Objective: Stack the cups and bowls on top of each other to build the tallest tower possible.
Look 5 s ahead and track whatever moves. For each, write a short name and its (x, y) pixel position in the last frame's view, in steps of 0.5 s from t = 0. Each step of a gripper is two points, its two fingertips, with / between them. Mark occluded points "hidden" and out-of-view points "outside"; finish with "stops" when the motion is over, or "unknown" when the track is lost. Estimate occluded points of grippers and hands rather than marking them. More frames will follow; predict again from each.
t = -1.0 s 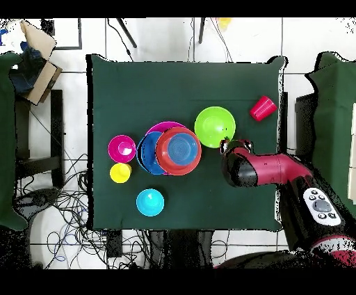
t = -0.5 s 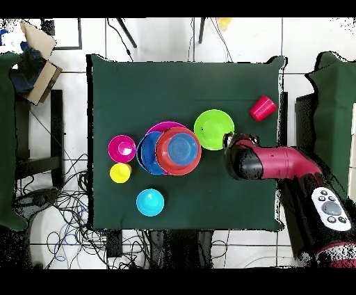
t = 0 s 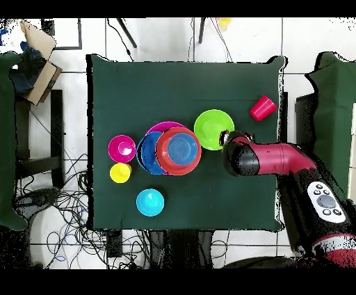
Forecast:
green bowl: (214, 130) (212, 129) (212, 127) (219, 125) (224, 125) (216, 116) (191, 107) (184, 109) (190, 109) (192, 117) (192, 127)
gripper: (228, 130)/(239, 131) (225, 132)/(228, 132) (228, 129)/(229, 129) (239, 128)/(239, 128) (244, 127)/(244, 127) (237, 115)/(237, 115) (212, 104)/(212, 104) (205, 105)/(205, 105) (210, 106)/(210, 106) (213, 117)/(213, 117) (213, 128)/(213, 128)

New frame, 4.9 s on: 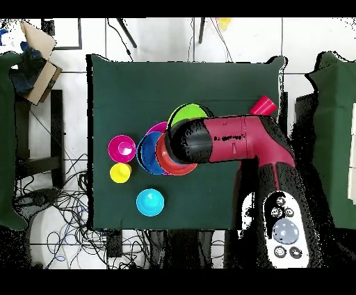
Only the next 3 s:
green bowl: (192, 126) (190, 130) (180, 130) (191, 122) (234, 118) (232, 129) (228, 127)
red cup: (263, 108) (263, 108) (263, 108) (263, 108) (269, 106) (280, 110) (285, 132)
gripper: (213, 126)/(213, 126) (211, 130)/(211, 130) (200, 131)/(200, 131) (187, 131)/(200, 131) (187, 131)/(200, 131) (191, 131)/(204, 131) (205, 117)/(219, 119)

